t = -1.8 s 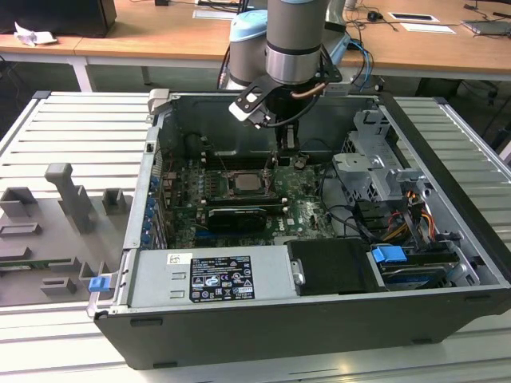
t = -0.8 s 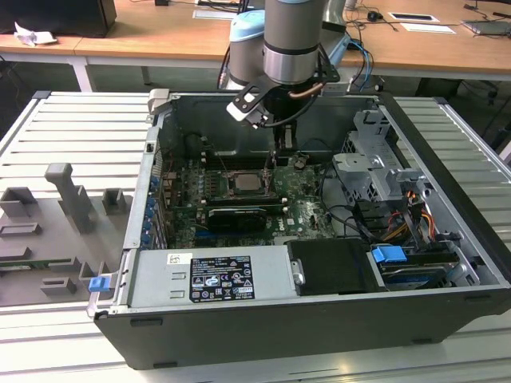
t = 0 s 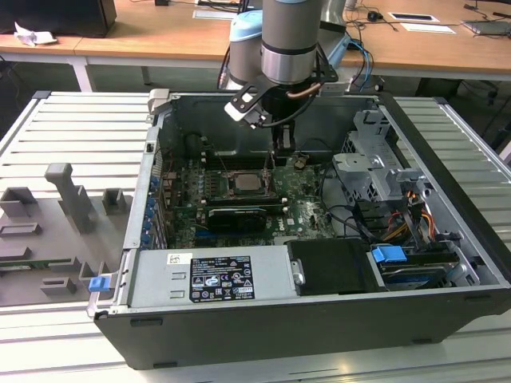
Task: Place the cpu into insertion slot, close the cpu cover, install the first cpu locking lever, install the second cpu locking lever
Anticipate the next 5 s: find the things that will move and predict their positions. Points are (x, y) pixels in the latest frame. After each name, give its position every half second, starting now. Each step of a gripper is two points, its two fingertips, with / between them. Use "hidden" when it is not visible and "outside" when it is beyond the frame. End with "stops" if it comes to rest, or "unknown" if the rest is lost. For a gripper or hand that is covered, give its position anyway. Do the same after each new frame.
metal CPU socket cover: (267, 169) (264, 171) (253, 179) (248, 182) stops
thin metal CPU locking lever: (223, 163) (225, 163) (238, 164) (244, 164) stops
gripper: (280, 168)/(280, 168) (278, 168)/(278, 168) (276, 168)/(276, 168) (274, 168)/(274, 168) (273, 168)/(273, 168) (272, 168)/(272, 168) (270, 169)/(270, 168) (266, 169)/(266, 169) (259, 170)/(259, 170) (254, 170)/(254, 170) (252, 171)/(252, 170)

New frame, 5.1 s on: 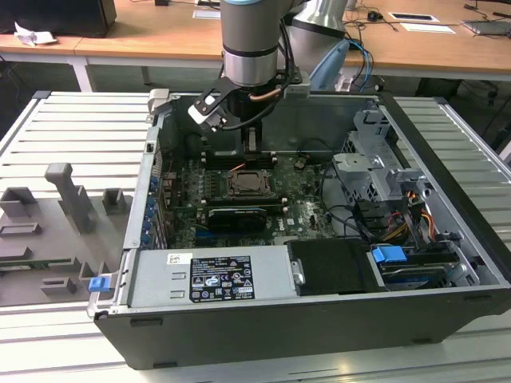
gripper: (251, 171)/(251, 170) (248, 171)/(248, 171) (248, 170)/(248, 169) (248, 168)/(248, 167) (248, 164)/(248, 164) stops

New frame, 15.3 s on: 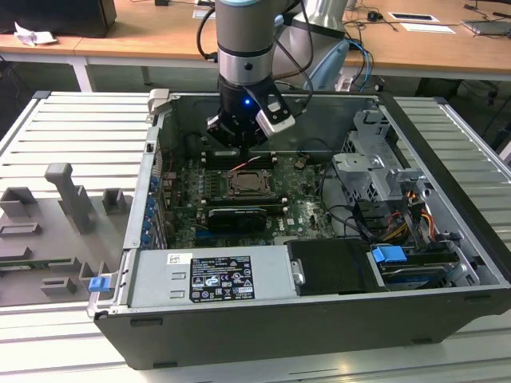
gripper: (244, 164)/(243, 164) (243, 165)/(243, 165) (245, 164)/(245, 164) (246, 163)/(245, 163) (247, 161)/(247, 161) (248, 161)/(247, 161) (250, 162)/(250, 162) (252, 163)/(252, 163) (253, 166)/(253, 166) (254, 168)/(254, 168) (254, 170)/(254, 170)

